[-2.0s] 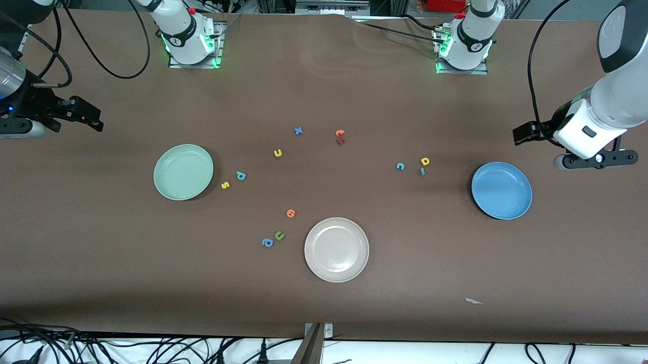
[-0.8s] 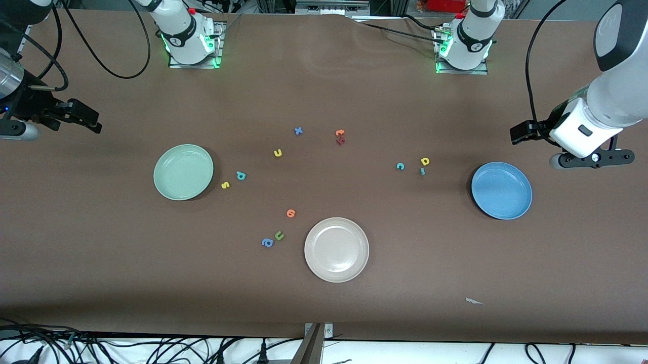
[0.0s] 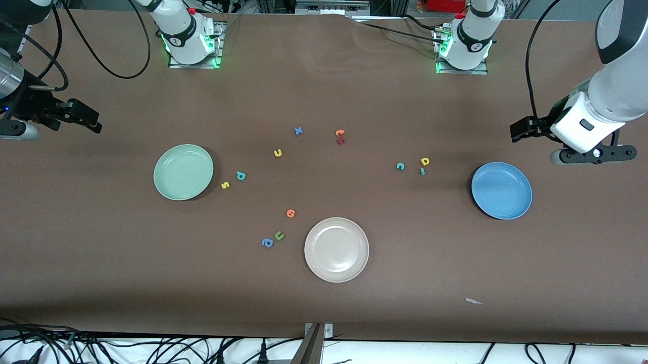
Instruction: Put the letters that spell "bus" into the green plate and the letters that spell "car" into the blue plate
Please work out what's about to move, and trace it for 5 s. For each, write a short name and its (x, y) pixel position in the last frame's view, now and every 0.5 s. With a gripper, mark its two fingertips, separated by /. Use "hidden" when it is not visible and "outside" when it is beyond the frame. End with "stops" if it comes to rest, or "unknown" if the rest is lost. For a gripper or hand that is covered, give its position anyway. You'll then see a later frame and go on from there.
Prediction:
robot's left gripper: (514, 138)/(553, 135) (514, 138)/(554, 135) (514, 138)/(554, 136) (511, 140)/(549, 138) (513, 144)/(551, 142) (522, 148)/(560, 145) stops
robot's right gripper: (61, 127)/(99, 130) (61, 127)/(99, 130) (61, 127)/(99, 130) (56, 126)/(93, 130) (58, 127)/(95, 131) (58, 128)/(95, 131) (59, 128)/(96, 131) (59, 128)/(97, 131) (60, 128)/(97, 131) (76, 129)/(114, 130) (163, 152)/(195, 149)

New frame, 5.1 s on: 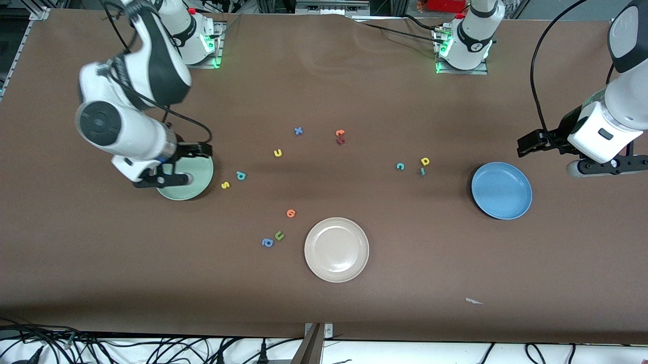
robot's left gripper: (520, 153)/(558, 150) (508, 158)/(543, 155) (489, 168)/(521, 165) (476, 173)/(506, 171) (466, 179)/(494, 177) (462, 180)/(489, 178) (451, 181)/(476, 177) (422, 176)/(446, 171) (416, 178)/(439, 172) (408, 174)/(431, 167) (410, 173)/(429, 167)
robot's right gripper: (175, 157)/(207, 155) (213, 174)/(234, 178) (230, 170)/(248, 176) (231, 171)/(248, 177) (231, 171)/(248, 178) (232, 172)/(249, 179) (236, 174)/(247, 179) (237, 175)/(246, 178) (235, 174)/(244, 177) (219, 170)/(228, 173) (188, 173)/(200, 177)

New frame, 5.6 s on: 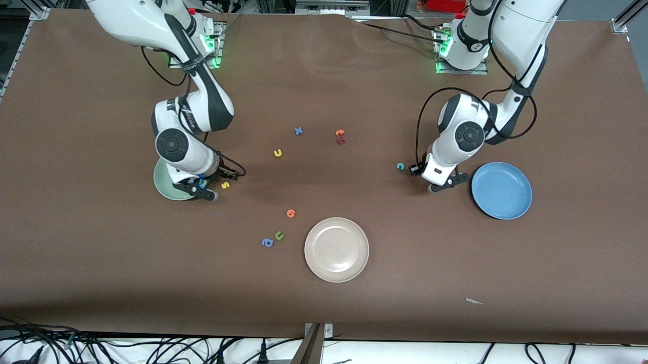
yellow letter s: (225, 185) (225, 185) (224, 187) hidden hidden hidden hidden hidden (188, 183) stops
robot's left gripper: (414, 172)/(424, 169) (418, 171)/(420, 170) (423, 173)/(426, 172) (469, 170)/(471, 169) (489, 172)/(492, 172) (498, 184)/(504, 184) (486, 186)/(504, 184) (439, 181)/(463, 173) (427, 170)/(449, 159) (416, 167)/(436, 156) (414, 166)/(433, 155)
robot's right gripper: (217, 171)/(233, 177) (224, 179)/(238, 185) (222, 182)/(236, 188) (224, 184)/(231, 187) (226, 185)/(231, 188) (206, 176)/(213, 178) (181, 175)/(194, 177) (224, 162)/(249, 169) (262, 151)/(279, 161) (272, 145)/(284, 153) (274, 148)/(284, 155)

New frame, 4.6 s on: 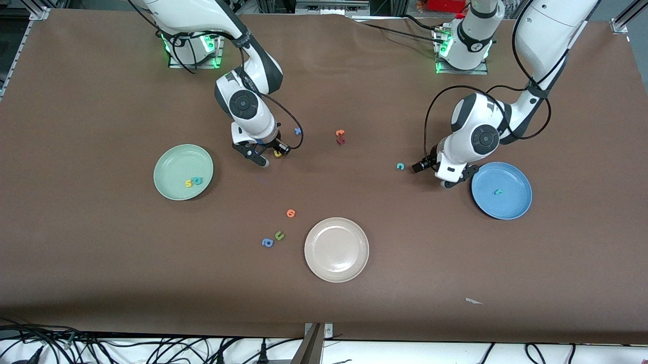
robot's left gripper: (415, 167)/(435, 155) (414, 167)/(432, 155) (414, 165)/(427, 156) (416, 163)/(423, 158) (416, 163)/(423, 159) (421, 167)/(428, 162) (463, 175)/(471, 170) (514, 177)/(523, 174) (509, 179)/(527, 172) (474, 182)/(494, 169) (416, 179)/(434, 165)
robot's right gripper: (272, 145)/(284, 153) (274, 148)/(284, 155) (277, 151)/(280, 153) (271, 154)/(277, 157) (265, 153)/(278, 162) (261, 155)/(274, 164) (261, 155)/(273, 163) (264, 157)/(271, 161) (265, 157)/(271, 161) (244, 160)/(252, 163) (187, 165)/(196, 167)

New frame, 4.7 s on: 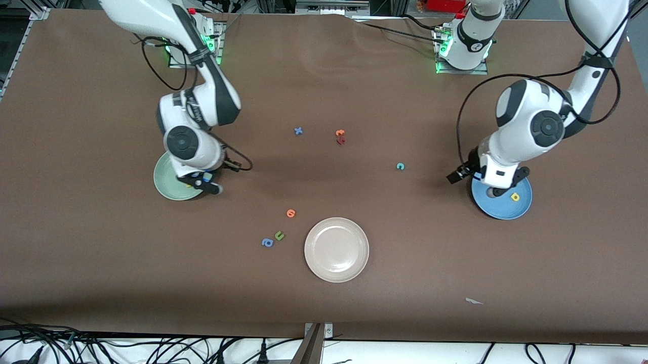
robot's left gripper: (450, 178)/(470, 165) (396, 181)/(413, 167) (393, 184)/(412, 172) (386, 173)/(405, 162) (384, 168)/(403, 157) (385, 168)/(404, 157) (385, 168)/(404, 157) stops
robot's right gripper: (223, 162)/(231, 165) (184, 163)/(197, 166) (180, 163)/(207, 168) (172, 157)/(203, 160) (151, 139)/(188, 139) (71, 143)/(108, 144) (64, 130)/(104, 130) (67, 130)/(106, 130) (68, 130)/(107, 130) (75, 124)/(115, 123) (81, 123)/(120, 122)

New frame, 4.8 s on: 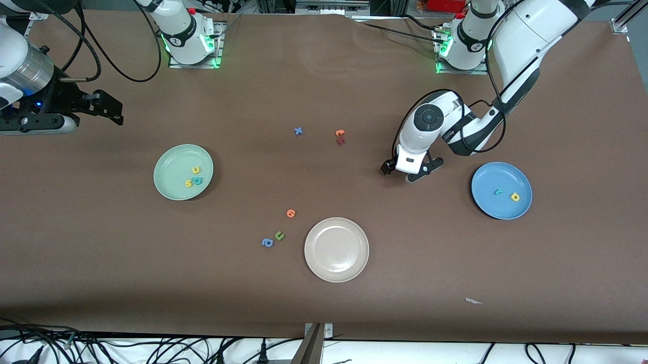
robot's left gripper: (388, 171)/(408, 159) (388, 171)/(408, 160) (392, 171)/(406, 164) (395, 171)/(401, 167) (403, 175)/(410, 172) (435, 178)/(442, 175) (488, 178)/(496, 176) (493, 177)/(504, 174) (490, 181)/(517, 174) (517, 178)/(548, 169) (520, 180)/(554, 170)

